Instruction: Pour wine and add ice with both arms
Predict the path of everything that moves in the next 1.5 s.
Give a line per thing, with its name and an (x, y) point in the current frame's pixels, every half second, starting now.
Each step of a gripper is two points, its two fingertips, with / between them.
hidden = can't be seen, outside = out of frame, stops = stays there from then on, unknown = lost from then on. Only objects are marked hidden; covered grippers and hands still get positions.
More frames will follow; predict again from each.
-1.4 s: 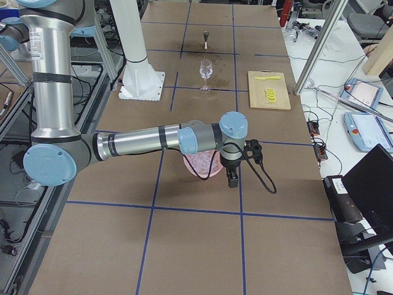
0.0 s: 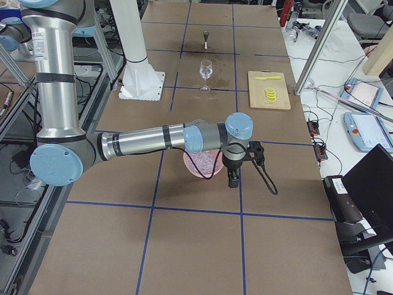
robot's right gripper: (227, 165)/(231, 185) (227, 166)/(231, 186) (225, 168)/(228, 188) (223, 172)/(225, 192)

